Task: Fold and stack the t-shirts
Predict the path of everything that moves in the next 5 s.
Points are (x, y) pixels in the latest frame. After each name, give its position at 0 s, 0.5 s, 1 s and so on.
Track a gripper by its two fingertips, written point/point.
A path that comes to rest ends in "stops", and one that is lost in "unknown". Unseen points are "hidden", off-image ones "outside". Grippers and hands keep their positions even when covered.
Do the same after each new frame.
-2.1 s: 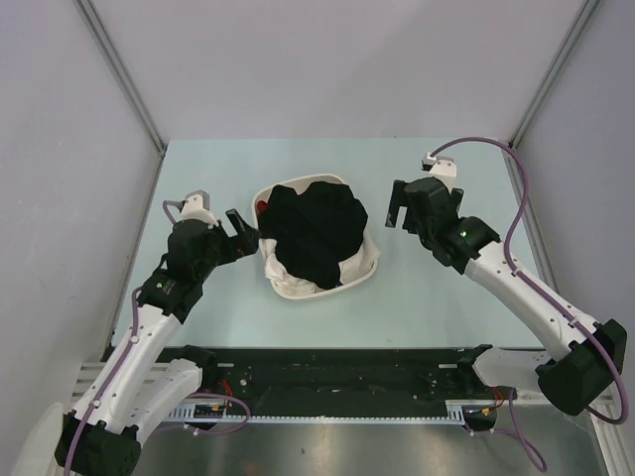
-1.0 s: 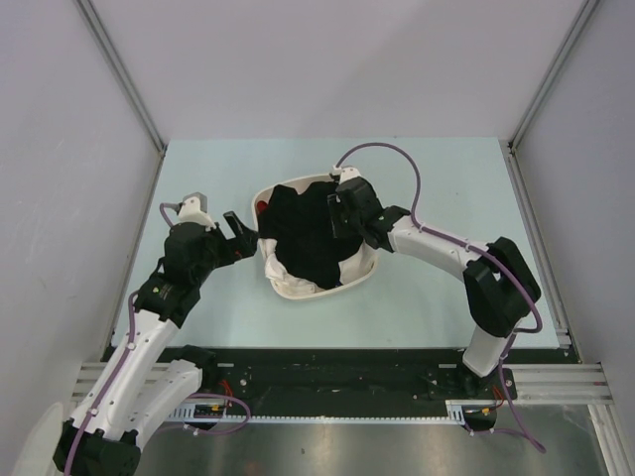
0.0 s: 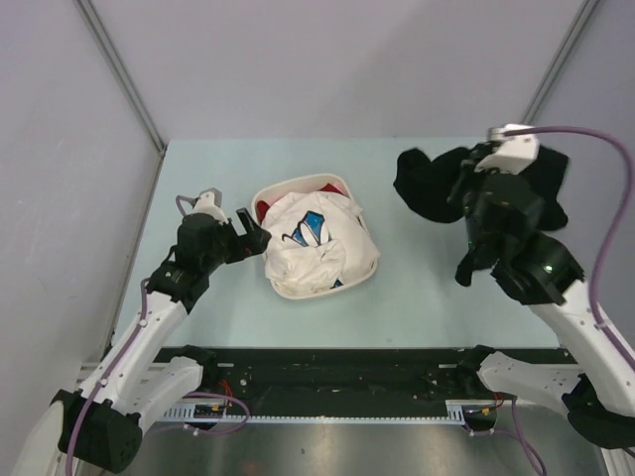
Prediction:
black t-shirt: (481, 193) (435, 275) (435, 276) (435, 276) (435, 276) (433, 276) (416, 275) (395, 275) (402, 273) (422, 268) (423, 268)
white plastic basket: (316, 236) (316, 236) (316, 236) (316, 236) (315, 236) (312, 235) (291, 231) (264, 226) (264, 226) (261, 225) (247, 220)
white t-shirt with blue print: (319, 243) (319, 243) (319, 243) (319, 243) (318, 243) (314, 241) (292, 237) (264, 231) (264, 231) (261, 230) (248, 224)
red t-shirt: (310, 223) (310, 223) (310, 223) (310, 223) (309, 223) (308, 222) (287, 218) (262, 213) (262, 213) (259, 212) (244, 208)
robot's left gripper: (239, 242)/(269, 234) (278, 259)/(306, 255) (330, 287)/(357, 286) (347, 274)/(376, 278) (369, 253)/(398, 257) (361, 266)/(373, 268) (345, 266)/(347, 266) (288, 260)/(320, 264) (287, 259)/(321, 263) (295, 256)/(328, 261) (306, 250)/(309, 250)
robot's right gripper: (459, 164)/(461, 164) (401, 228)/(440, 227) (409, 232)/(448, 233) (411, 234)/(450, 235) (411, 236)/(450, 237) (409, 235)/(448, 237) (407, 239)/(445, 240) (358, 276)/(390, 267) (390, 270)/(390, 270) (418, 255)/(419, 255) (425, 249)/(426, 249)

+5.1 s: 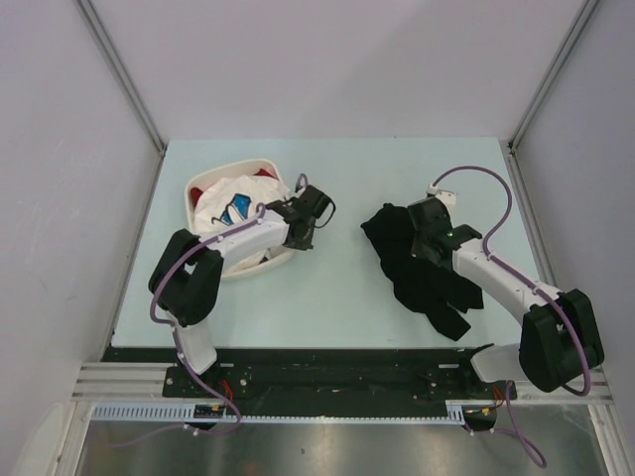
black t-shirt: (424, 268) (417, 265) (412, 262) (395, 257) (373, 253) (366, 270) stops
white plastic basket: (243, 218) (209, 196) (201, 176) (199, 170) stops
white t-shirt with blue print: (244, 222) (208, 199) (200, 180) (197, 174) stops
red t-shirt: (240, 206) (207, 185) (202, 167) (201, 161) stops
robot's left gripper: (294, 243)/(297, 244) (250, 224)/(253, 225) (239, 202)/(242, 204) (209, 193)/(237, 205) (274, 196)/(307, 210) (273, 234)/(305, 247) (295, 263)/(325, 272) (265, 262)/(297, 260) (250, 272)/(281, 264) (232, 272)/(262, 260) (219, 270)/(249, 256)
robot's right gripper: (423, 249)/(424, 249) (409, 248)/(409, 248) (398, 247)/(399, 247) (397, 244)/(398, 244) (355, 217)/(356, 217) (409, 239)/(448, 244) (361, 241)/(397, 237) (316, 259)/(346, 246) (304, 292)/(329, 271) (296, 315)/(320, 289) (284, 328)/(308, 302)

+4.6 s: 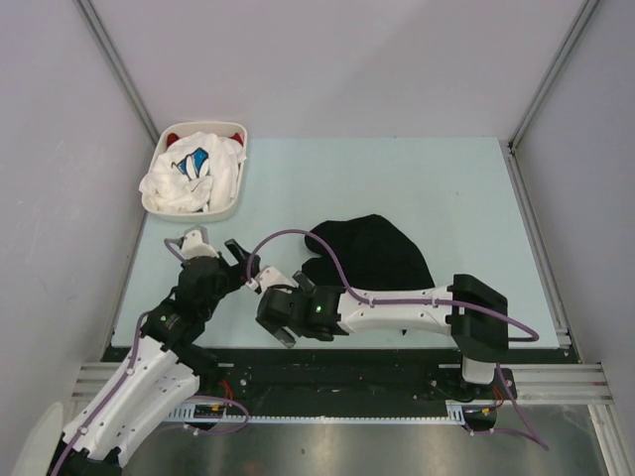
black t-shirt: (366, 270) (366, 270) (366, 270) (367, 268) (396, 242) (401, 262) (402, 267) (400, 263) (396, 248) (361, 156) (334, 199)
robot's left gripper: (227, 269)/(256, 256) (217, 270)/(247, 255) (213, 269)/(242, 252) (219, 273)/(247, 257) (228, 270)/(255, 256) (254, 262)/(282, 252) (287, 242)/(317, 237) (313, 229)/(340, 227) (338, 219)/(338, 219) (337, 49)/(337, 49) (432, 206)/(435, 208)
robot's right gripper: (288, 328)/(312, 300) (286, 326)/(310, 301) (302, 315)/(307, 310) (290, 239)/(290, 239) (517, 150)/(517, 150) (527, 210)/(527, 210) (456, 204)/(496, 220) (406, 210)/(444, 217) (420, 215)/(459, 224) (441, 215)/(481, 227) (454, 218)/(495, 232)

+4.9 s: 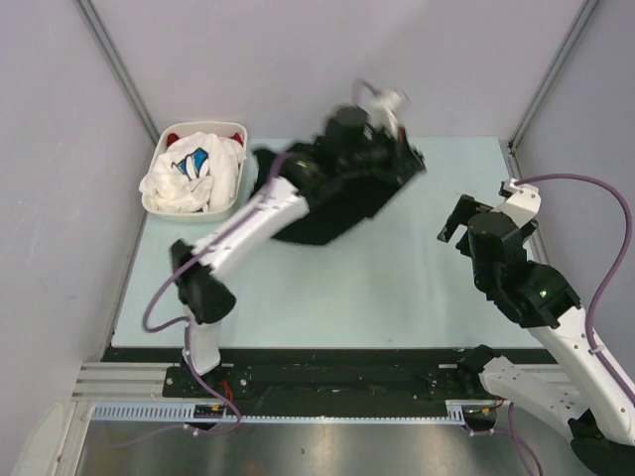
black t-shirt: (332, 193) (349, 246) (349, 246) (349, 246) (349, 246) (349, 246) (349, 246) (351, 245) (341, 212) (389, 267) (409, 294)
robot's left gripper: (425, 167)/(427, 168) (434, 305)/(457, 323) (291, 211)/(322, 213) (238, 258)/(266, 245) (231, 261)/(257, 247) (230, 263)/(256, 248) (227, 261)/(253, 246) (228, 262)/(254, 247) (233, 262)/(258, 249) (238, 255)/(262, 243) (242, 254)/(267, 242)
robot's right gripper: (452, 217)/(492, 232) (458, 218)/(499, 232) (380, 217)/(418, 216) (287, 244)/(316, 231) (280, 251)/(306, 238) (268, 226)/(295, 213) (268, 224)/(290, 215) (288, 217)/(288, 217) (349, 128)/(349, 128) (459, 201)/(459, 201) (414, 211)/(456, 214)

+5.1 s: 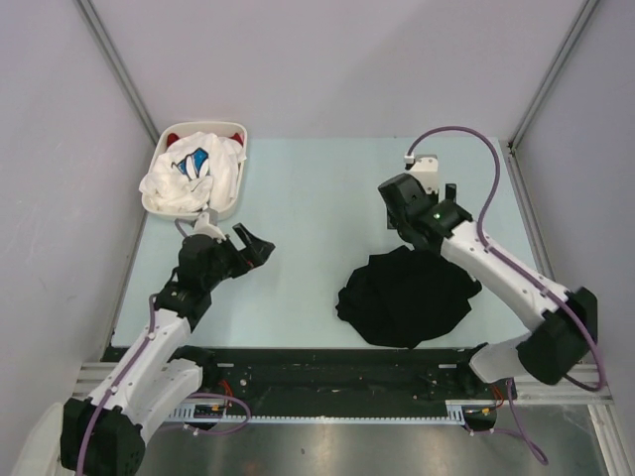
black t-shirt: (409, 294) (409, 294) (409, 294) (409, 294) (409, 273) (443, 178) (451, 202) (432, 207) (412, 224) (392, 242) hidden
robot's left gripper: (247, 256)/(272, 244) (252, 254)/(276, 243) (258, 258)/(282, 248) (259, 257)/(283, 247) (256, 257)/(280, 247) (240, 241)/(266, 231) (239, 246)/(265, 236) stops
robot's right gripper: (407, 214)/(446, 215) (455, 218)/(485, 232) (469, 233)/(493, 249) (475, 233)/(479, 236) (434, 168)/(434, 168) (570, 115)/(570, 115) (491, 159)/(491, 159) (438, 71)/(438, 71) (404, 43)/(404, 43) (469, 65)/(469, 65) (331, 94)/(331, 94)

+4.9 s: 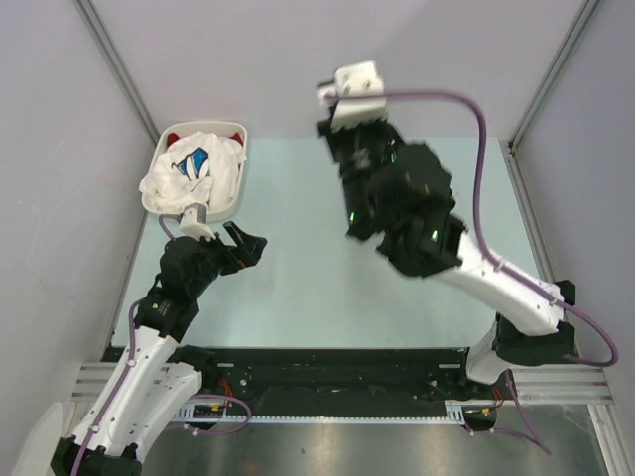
black t-shirt: hidden (375, 238) (391, 245) (372, 241) (355, 257) (352, 267) (352, 268) (352, 268) (350, 268) stops
robot's left gripper: (236, 247)/(264, 239) (233, 248)/(261, 241) (234, 248)/(262, 240) (233, 248)/(261, 240) (231, 247)/(259, 239) (230, 244)/(258, 238) (245, 257)/(273, 248) (244, 275)/(269, 266) (254, 274)/(259, 272) (246, 263)/(246, 263) (232, 272)/(232, 272)
robot's right gripper: (352, 94)/(352, 94) (443, 47)/(443, 47) (460, 59)/(460, 59) (374, 80)/(374, 80) (290, 167)/(290, 167) (259, 269)/(282, 242) (375, 190)/(411, 189) (377, 199)/(411, 198) (377, 206)/(411, 206) (397, 203)/(429, 210) (374, 231)/(395, 234)

